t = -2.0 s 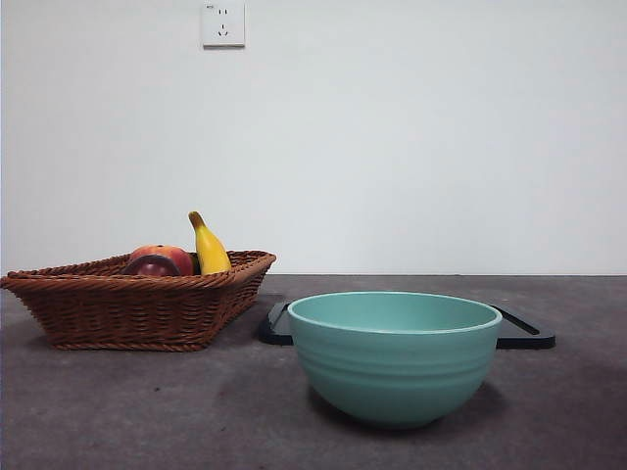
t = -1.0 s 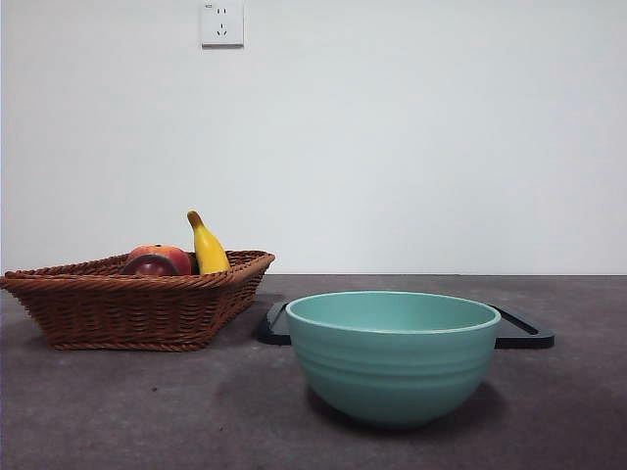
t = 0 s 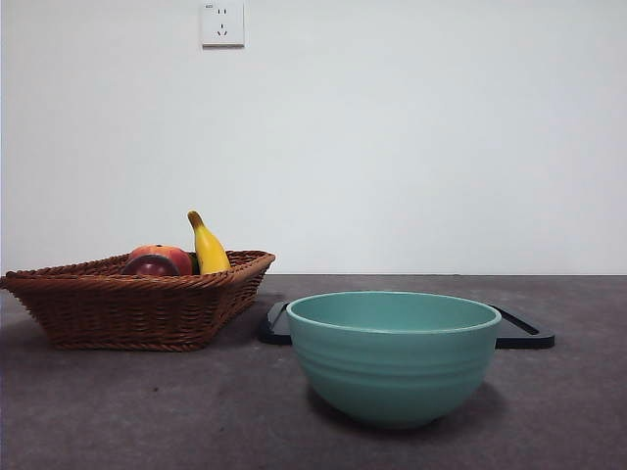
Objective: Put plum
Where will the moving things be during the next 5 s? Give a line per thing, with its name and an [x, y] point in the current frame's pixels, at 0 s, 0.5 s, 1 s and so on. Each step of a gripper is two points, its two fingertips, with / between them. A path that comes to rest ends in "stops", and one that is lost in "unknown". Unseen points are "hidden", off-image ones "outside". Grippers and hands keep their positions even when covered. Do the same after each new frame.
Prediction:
dark red plum: [151, 280] [151, 280] [151, 280] [151, 280] [151, 280] [151, 280] [150, 280] [149, 273] [157, 144] [267, 53] [382, 235]
left gripper: outside outside outside outside [45, 116]/[116, 67] [109, 216]/[179, 204] [120, 274]/[182, 273] [122, 279]/[171, 279] [130, 148]/[191, 148] [234, 72]/[307, 56] [348, 250]/[433, 233]

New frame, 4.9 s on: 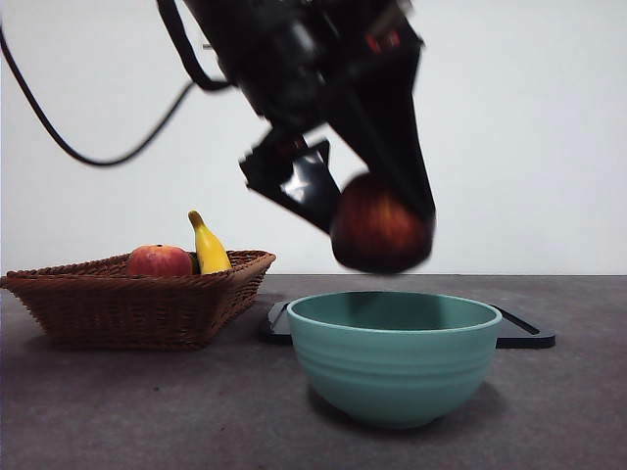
dark red plum: [381, 223] [390, 318] [390, 342] [392, 343] [392, 343] [392, 343] [392, 343] [392, 343] [392, 343] [393, 343] [367, 280]
teal ribbed bowl: [394, 359] [394, 359] [391, 359] [394, 359] [394, 359] [394, 359] [394, 359] [394, 359] [394, 359] [395, 359] [367, 297]
left gripper: [347, 240]/[431, 220] [356, 325]/[443, 326] [358, 324]/[453, 318] [385, 243]/[465, 220] outside [55, 58]/[98, 0] [47, 65]/[90, 0] stops
right gripper: outside outside outside outside outside outside [572, 20]/[623, 100] [486, 175]/[546, 215] [438, 297]/[489, 302] [442, 326]/[462, 325] [422, 265]/[434, 264]

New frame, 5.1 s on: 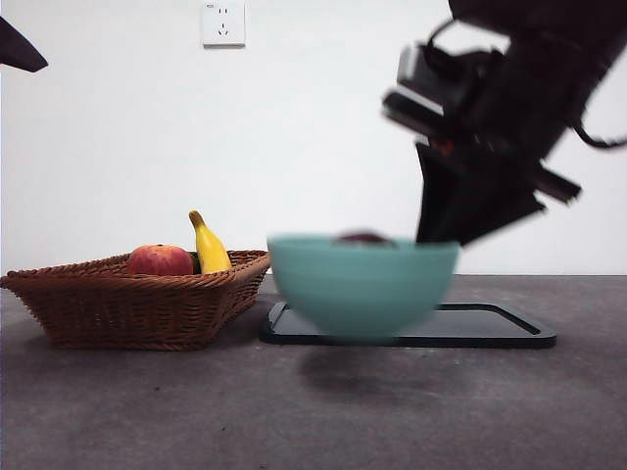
dark red plum: [363, 271] [385, 218] [391, 267] [393, 285] stops
teal ribbed bowl: [363, 288] [385, 228] [391, 278] [394, 296] stops
left gripper: [45, 68]/[88, 0] [45, 68]/[88, 0] [45, 68]/[88, 0] [46, 68]/[89, 0] [51, 64]/[93, 0] [55, 62]/[96, 0] [77, 48]/[121, 0] [206, 74]/[259, 14] [325, 146]/[379, 116] [358, 252]/[413, 243] [374, 274]/[427, 273]
right gripper: [419, 257]/[431, 256] [430, 211]/[438, 213] [427, 261]/[447, 268] [448, 147]/[477, 159] [516, 24]/[548, 32] [576, 0]/[604, 28] [593, 0]/[611, 39] stops

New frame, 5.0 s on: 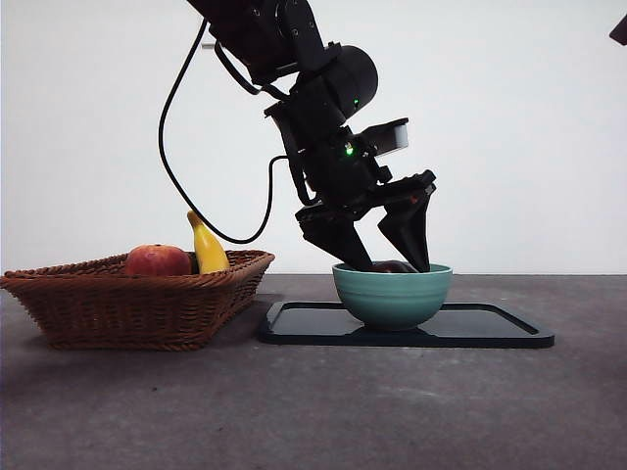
dark red plum: [393, 285] [392, 285] [390, 284] [384, 283] [398, 190] [343, 80] hidden [109, 69] [124, 213] [136, 275] [147, 281]
left gripper: [374, 274]/[427, 273] [374, 278]/[427, 278] [370, 283]/[425, 282] [363, 292]/[409, 290] [377, 188]/[430, 192] [321, 84]/[375, 77] outside [79, 67]/[154, 67] [104, 213]/[166, 213] [117, 266]/[176, 266] [123, 250]/[178, 244]
right gripper: [589, 0]/[610, 37] [590, 0]/[611, 38] [590, 0]/[611, 39] [590, 0]/[611, 39] [590, 0]/[611, 39] [598, 0]/[620, 30] [596, 0]/[619, 28] [594, 0]/[617, 26] [593, 0]/[616, 26] [592, 0]/[614, 25] [589, 0]/[611, 22]

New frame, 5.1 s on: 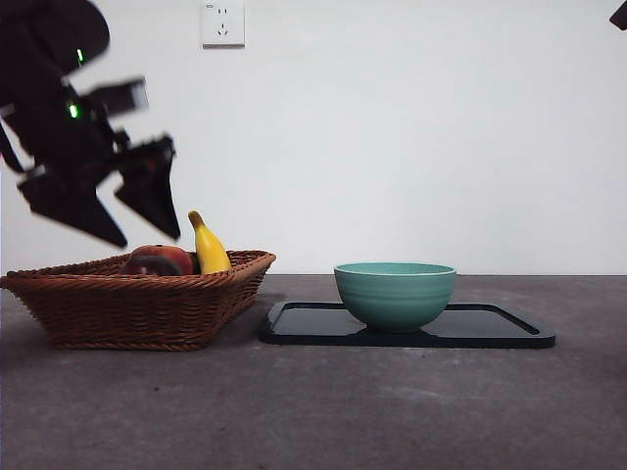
teal ribbed bowl: [395, 297] [395, 297] [395, 297] [395, 297] [395, 297] [395, 297] [403, 221] [417, 134] [411, 206] [392, 338] [395, 363]
left gripper: [124, 246]/[178, 238] [118, 89]/[162, 35] [38, 43]/[83, 0] stops
right gripper: [588, 0]/[610, 22] [587, 0]/[609, 22] [584, 3]/[608, 25] [515, 77]/[561, 105] [431, 197]/[481, 211] [421, 276]/[454, 285] [450, 202]/[457, 203] [470, 110]/[480, 111] [464, 172]/[478, 173] [444, 298]/[459, 299] [443, 294]/[469, 296]

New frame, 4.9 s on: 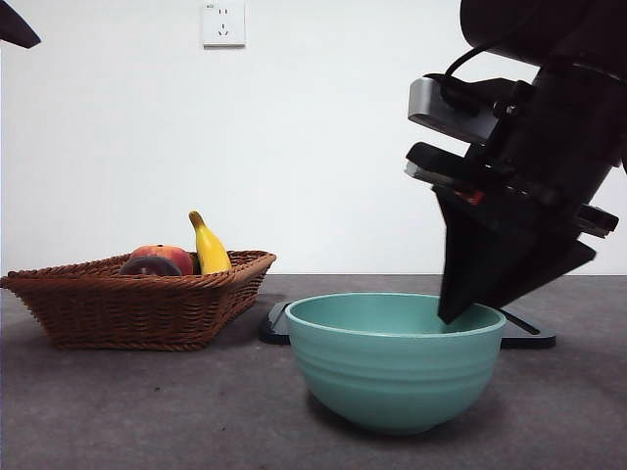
left gripper: [38, 43]/[83, 0] [38, 43]/[83, 0] [24, 50]/[70, 0] [24, 50]/[69, 0] [28, 33]/[57, 0] [35, 10]/[41, 0] [35, 10]/[41, 0] outside outside outside outside
right gripper: [443, 321]/[462, 319] [447, 188]/[495, 206] [567, 3]/[597, 69] [582, 1]/[608, 61] [590, 7]/[607, 46] [592, 17]/[598, 28] stops

